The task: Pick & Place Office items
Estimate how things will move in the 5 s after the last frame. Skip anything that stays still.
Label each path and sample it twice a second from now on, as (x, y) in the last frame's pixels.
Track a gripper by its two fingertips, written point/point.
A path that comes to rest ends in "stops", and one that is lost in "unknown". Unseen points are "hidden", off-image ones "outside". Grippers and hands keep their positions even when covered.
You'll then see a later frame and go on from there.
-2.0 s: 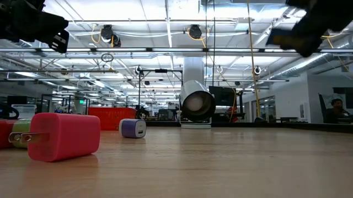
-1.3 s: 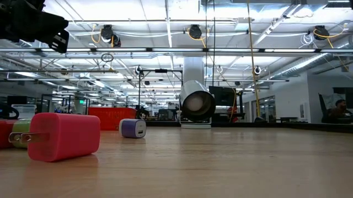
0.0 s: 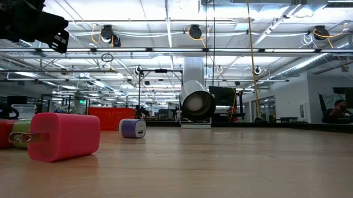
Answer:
robot's right gripper: outside outside (274, 31)/(272, 34) (252, 41)/(250, 45) (269, 27)/(266, 33) (274, 29)/(270, 35) (269, 34)/(267, 39) (270, 43)/(267, 46) (274, 47)/(274, 47) (273, 54)/(273, 54) (273, 63)/(273, 63)

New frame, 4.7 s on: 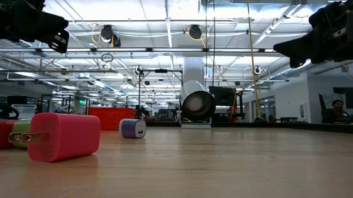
purple and white USB charger: (132, 128) (132, 128) (132, 128) (132, 128) (132, 128) (132, 128) (132, 128) (132, 128) (132, 128) (128, 129) (125, 129)
robot's left gripper: (66, 23)/(63, 20) (66, 23)/(63, 20) (69, 15)/(66, 13) outside (81, 6)/(80, 4) (90, 32)/(90, 30) (98, 55)/(98, 53) (105, 56)/(104, 47) (132, 60)/(122, 43) (141, 113)/(137, 111) (125, 129)/(120, 120)

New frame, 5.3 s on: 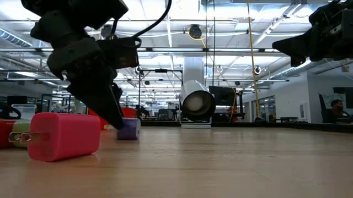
purple and white USB charger: (127, 129) (128, 129) (128, 129) (130, 127) (131, 74) (118, 49) (110, 66) (108, 91) hidden hidden hidden
robot's left gripper: (128, 127)/(123, 124) (136, 134)/(132, 134) (138, 134)/(137, 135) (138, 133)/(139, 133) (139, 75)/(141, 72) (121, 49)/(124, 47) (111, 71)/(116, 71) (109, 97)/(115, 96) (111, 113)/(119, 112) (111, 115)/(122, 114) (121, 106)/(130, 105)

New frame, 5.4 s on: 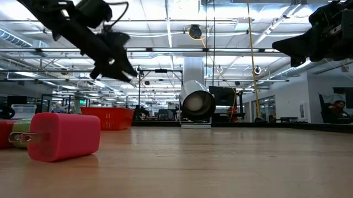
robot's left gripper: (131, 79)/(137, 73) (129, 20)/(125, 8) outside (84, 32)/(81, 6) (33, 107)/(45, 86) (17, 119)/(37, 111) (16, 121)/(33, 121) (28, 120)/(31, 122) (36, 127)/(36, 129) (25, 135)/(25, 139) (22, 135)/(21, 140)

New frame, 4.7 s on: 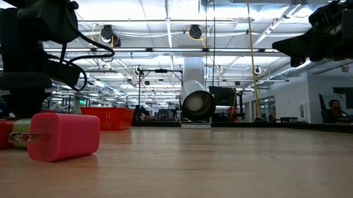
red USB charger: (36, 123) (36, 123) (36, 123) (36, 123) (43, 118) (78, 89) (106, 74) (121, 88) (119, 95) (118, 101) (118, 106)
robot's left gripper: (25, 135)/(24, 139) (18, 136)/(16, 140) (12, 138)/(10, 141) (17, 138)/(16, 140) (36, 132)/(37, 133) (71, 97)/(75, 98) (101, 82)/(106, 82) (117, 97)/(124, 96) (111, 101)/(119, 101) (114, 108)/(121, 108) (116, 113)/(124, 113)

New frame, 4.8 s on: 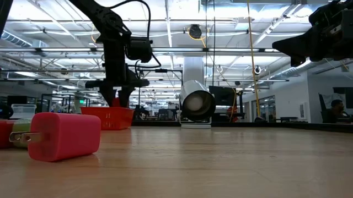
red plastic basket: (108, 118) (108, 118) (108, 118) (108, 118) (109, 118) (111, 119) (114, 119) stops
robot's left gripper: (115, 113)/(122, 113) (118, 113)/(125, 113) (118, 113)/(125, 113) (116, 121)/(123, 120) (115, 122)/(125, 121) (116, 120)/(129, 119) (120, 111)/(131, 110) (124, 105)/(135, 103) (125, 53)/(133, 48) (119, 27)/(123, 18) (109, 31)/(104, 10)

